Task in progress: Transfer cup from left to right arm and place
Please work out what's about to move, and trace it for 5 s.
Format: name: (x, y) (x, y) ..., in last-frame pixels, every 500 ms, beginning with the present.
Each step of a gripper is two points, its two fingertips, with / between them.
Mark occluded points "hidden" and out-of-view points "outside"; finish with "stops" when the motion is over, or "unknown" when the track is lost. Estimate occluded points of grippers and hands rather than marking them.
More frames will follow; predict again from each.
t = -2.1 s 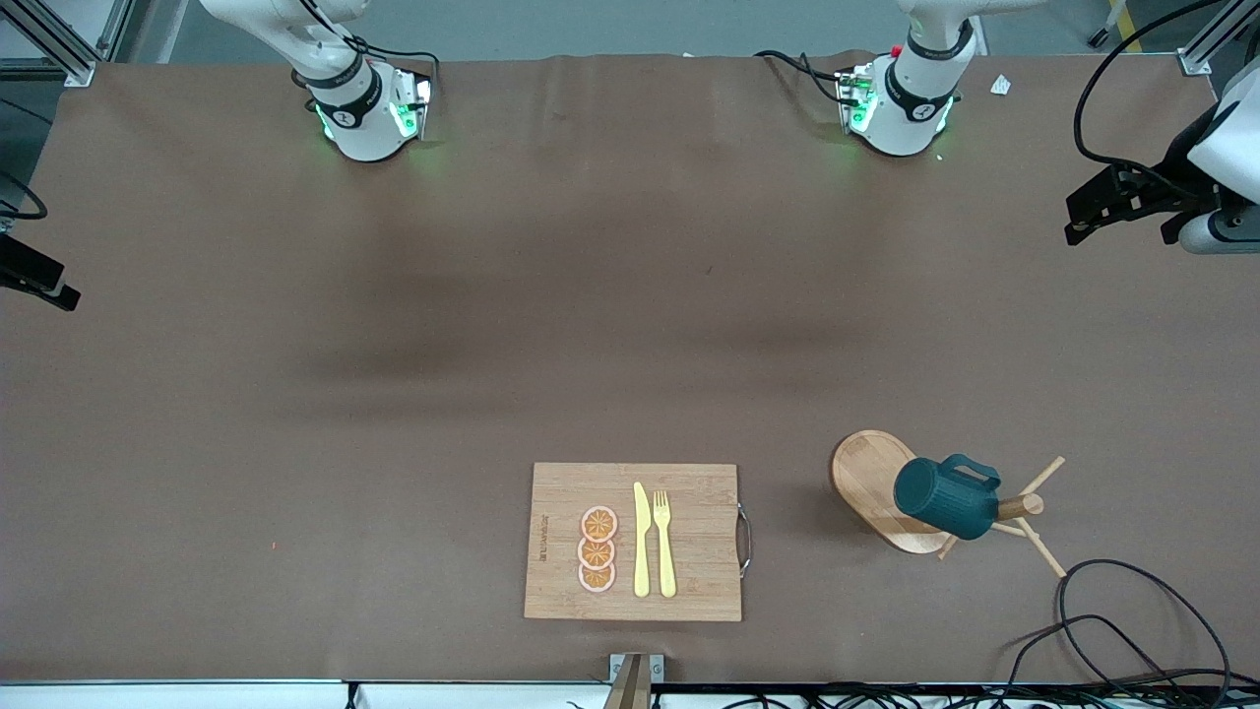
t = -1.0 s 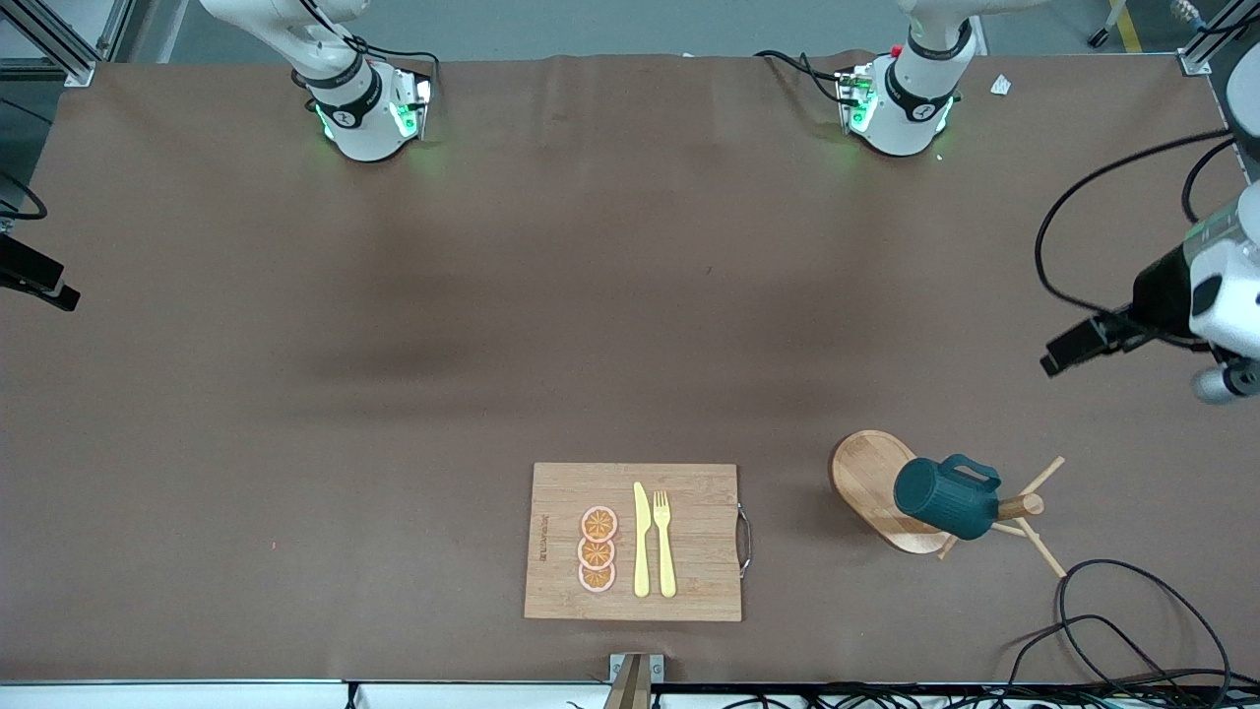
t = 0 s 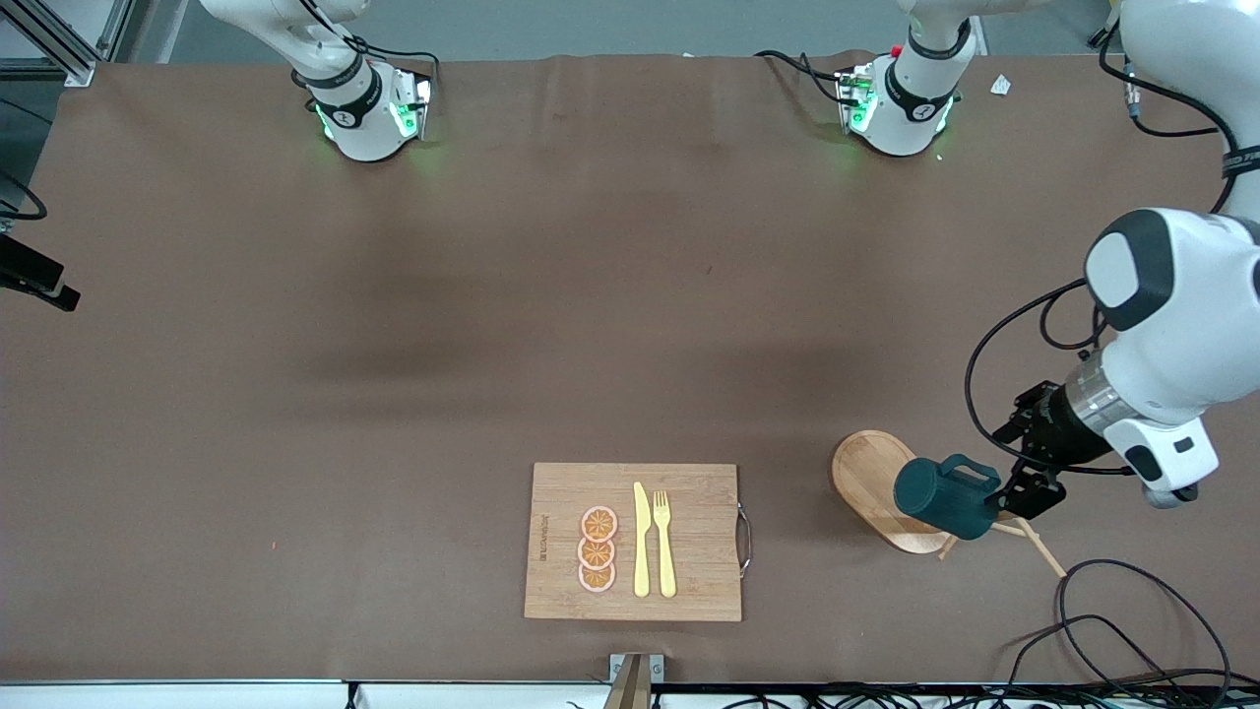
dark teal cup: (947, 496) (947, 496) (947, 496) (946, 498) (942, 503) (935, 498) (902, 473) (817, 444) (735, 437) (670, 421) (631, 402)
robot's left gripper: (994, 504)/(1000, 442) (975, 519)/(970, 459) (971, 525)/(959, 465) (957, 528)/(943, 470) (946, 527)/(934, 477) (940, 526)/(929, 476) (908, 497)/(902, 446) (795, 457)/(813, 414) (692, 436)/(729, 407) (637, 419)/(682, 403) (600, 399)/(646, 390)

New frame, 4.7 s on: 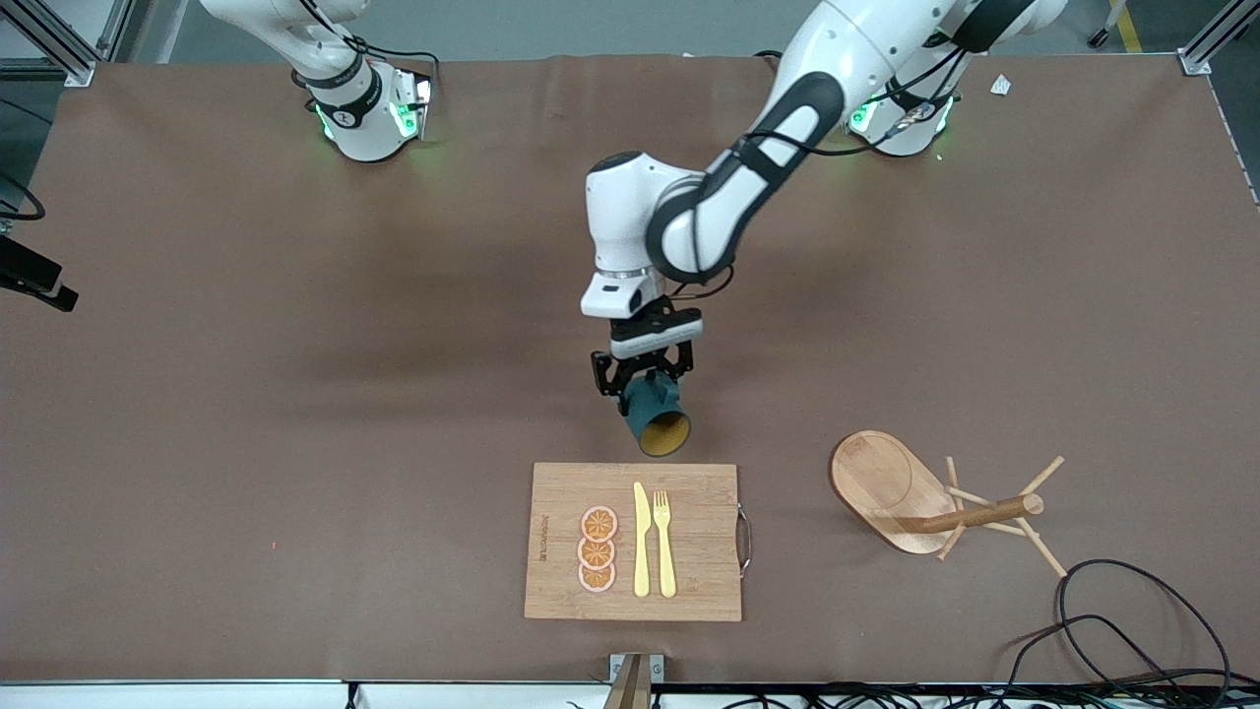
dark teal cup: (656, 414) (618, 396) (614, 389) (610, 382) stops
robot's left gripper: (623, 412)/(668, 398) (591, 393)/(637, 386) (581, 380)/(625, 379) (578, 358)/(628, 354) (573, 283)/(619, 266) (588, 244)/(635, 214) (690, 276)/(743, 233) (890, 360)/(951, 312) (1042, 391)/(1113, 352) (1123, 376)/(1204, 350) (1106, 334)/(1191, 323)
robot's right gripper: outside/(71, 304) outside/(70, 304) outside/(71, 304) outside/(71, 304) (32, 313)/(110, 315) (150, 343)/(221, 352) (302, 352)/(365, 366) (471, 333)/(525, 359) (574, 345)/(617, 378) (601, 359)/(640, 395) (613, 369)/(644, 397)

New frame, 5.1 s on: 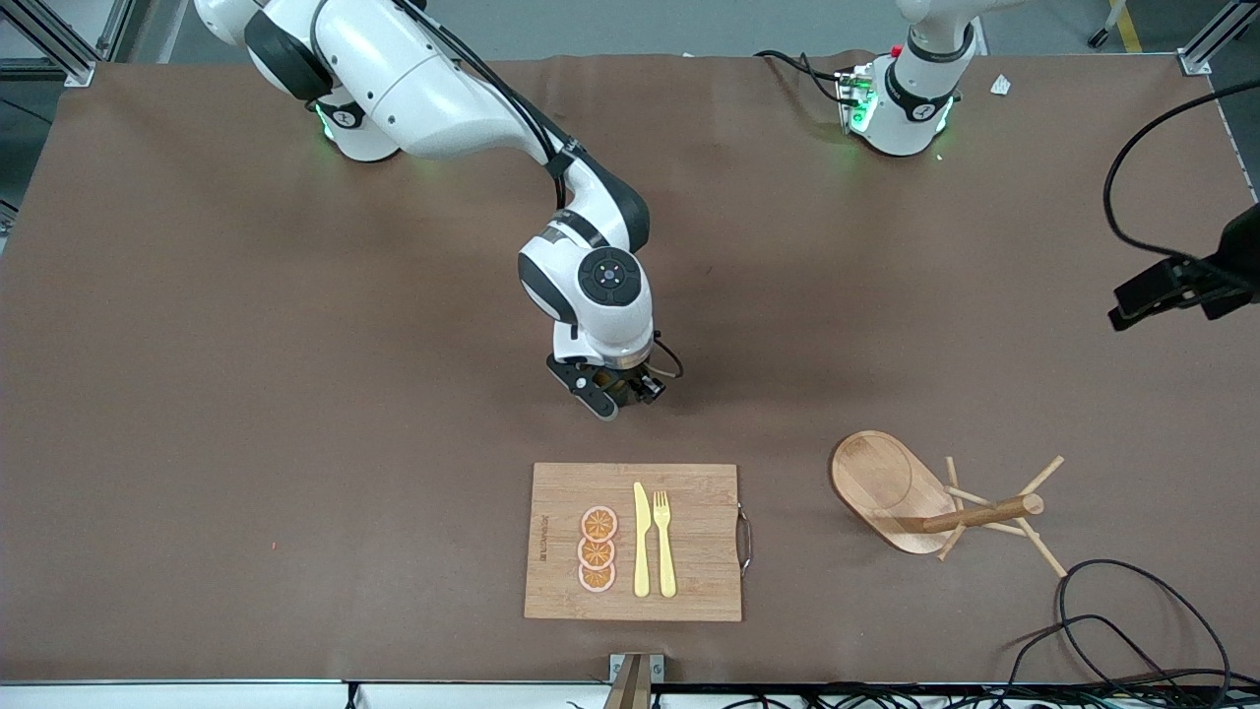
dark teal cup: (606, 376) hidden hidden (400, 475) (329, 460) (314, 450) stops
robot's left gripper: (1115, 324)/(1200, 314) (1101, 265)/(1185, 258) (1074, 245)/(1157, 241) (1053, 239)/(1138, 237) (1060, 237)/(1146, 239) (1066, 237)/(1152, 239) (1070, 238)/(1156, 239) (1071, 237)/(1157, 239) (1071, 236)/(1157, 237) (1070, 226)/(1156, 227) (1069, 223)/(1156, 225)
robot's right gripper: (615, 373)/(641, 396) (620, 389)/(623, 390) (531, 418)/(533, 418) (418, 459)/(420, 458) (338, 445)/(340, 444) (319, 436)/(321, 434) (306, 443)/(326, 427) (234, 461)/(289, 422) (178, 445)/(250, 422) (124, 412)/(201, 409) (81, 374)/(162, 376)

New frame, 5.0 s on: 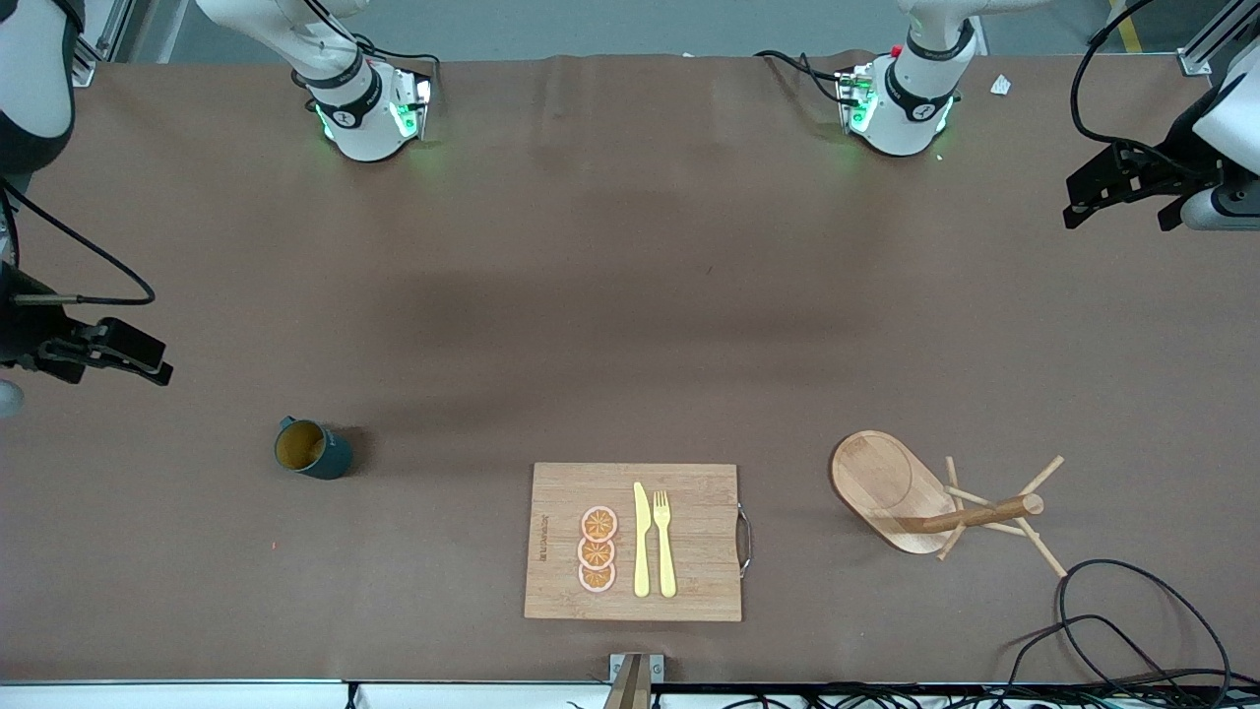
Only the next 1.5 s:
robot's right gripper: (84, 376)/(165, 378) (58, 346)/(137, 351) (68, 327)/(144, 332) (67, 324)/(143, 330)

